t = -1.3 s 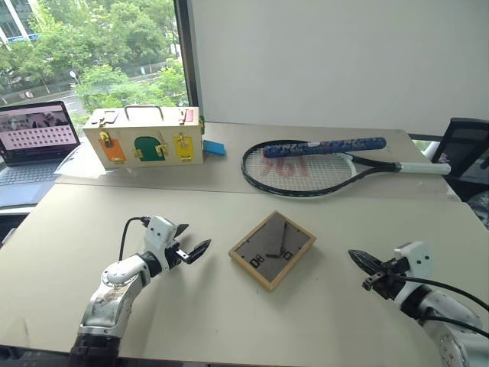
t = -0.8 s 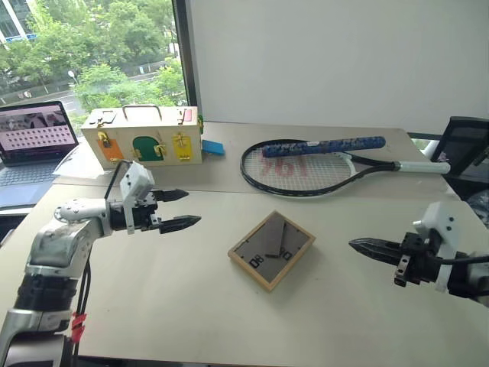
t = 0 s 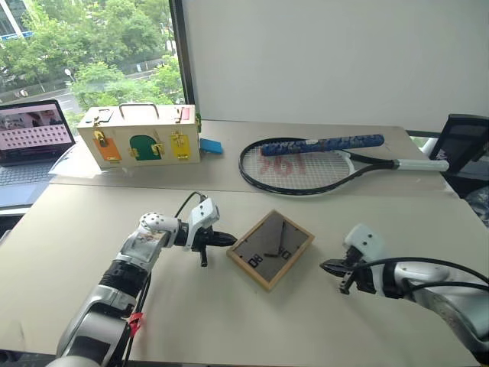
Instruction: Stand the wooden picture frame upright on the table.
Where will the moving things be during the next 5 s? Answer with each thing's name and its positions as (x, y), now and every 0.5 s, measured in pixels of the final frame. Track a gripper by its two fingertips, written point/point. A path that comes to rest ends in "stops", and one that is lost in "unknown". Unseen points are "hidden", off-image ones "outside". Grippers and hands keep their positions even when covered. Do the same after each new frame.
wooden picture frame: (272, 251) (270, 253) (267, 253) (264, 253) (266, 254) (265, 253) (262, 249) (265, 244) (265, 226) (266, 220) (269, 217)
left gripper: (237, 241)/(233, 239) (224, 237)/(221, 236) (208, 226)/(205, 226) (200, 208)/(197, 209) (234, 245)/(226, 249) (258, 264)/(245, 270) (258, 255)/(248, 262) (251, 246)/(246, 250) (246, 231)/(242, 234) (246, 226)/(241, 229) (248, 223)/(243, 226)
right gripper: (319, 265)/(322, 266) (317, 255)/(318, 256) (316, 245)/(318, 246) (313, 236)/(316, 237) (303, 254)/(306, 256) (293, 266)/(295, 268) (288, 267)/(289, 269) (289, 261)/(291, 263) (292, 231)/(294, 227) (278, 216)/(284, 208) (271, 216)/(280, 201)

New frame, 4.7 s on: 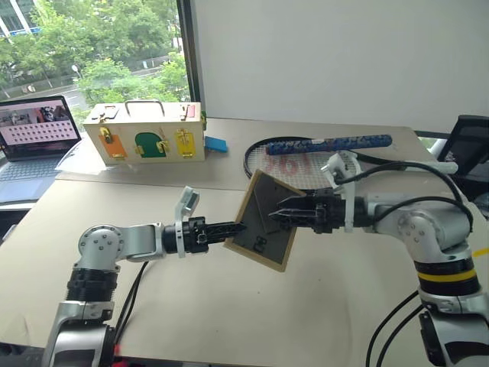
wooden picture frame: (267, 220) (270, 214) (257, 189) (267, 195) (275, 206) (275, 202) (270, 180) (275, 151) (274, 164) (277, 187) (274, 197)
left gripper: (247, 227)/(242, 229) (248, 220)/(244, 223) (235, 194)/(231, 198) (243, 198)/(238, 201) (249, 205)/(244, 208) (245, 206)/(240, 208) (222, 207)/(216, 206) (203, 209)/(197, 203) (198, 206)/(190, 190) (202, 208)/(192, 191) (205, 218)/(195, 198)
right gripper: (268, 215)/(277, 204) (274, 217)/(281, 200) (334, 196)/(350, 174) (323, 198)/(328, 177) (303, 198)/(303, 183) (304, 193)/(303, 186) (299, 192)/(300, 181) (287, 185)/(295, 175) (277, 197)/(284, 193) (280, 214)/(287, 210) (272, 226)/(280, 224)

